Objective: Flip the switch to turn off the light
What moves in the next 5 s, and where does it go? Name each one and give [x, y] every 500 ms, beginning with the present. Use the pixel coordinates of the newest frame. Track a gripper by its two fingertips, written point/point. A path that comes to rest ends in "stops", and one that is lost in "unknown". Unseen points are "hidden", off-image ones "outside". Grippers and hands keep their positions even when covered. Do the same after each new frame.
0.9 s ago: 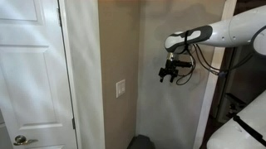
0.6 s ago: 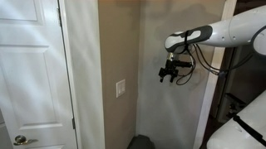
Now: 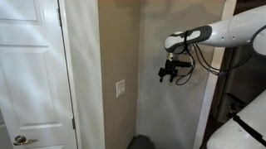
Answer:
gripper: [170, 82]/[161, 82] [160, 83]/[152, 84] [147, 86]/[144, 86] [138, 86]/[138, 86] [130, 88]/[130, 88] [128, 89]/[128, 89] [128, 90]/[128, 90] [124, 92]/[124, 92] [123, 92]/[123, 92] [128, 91]/[128, 91] [132, 88]/[132, 88]

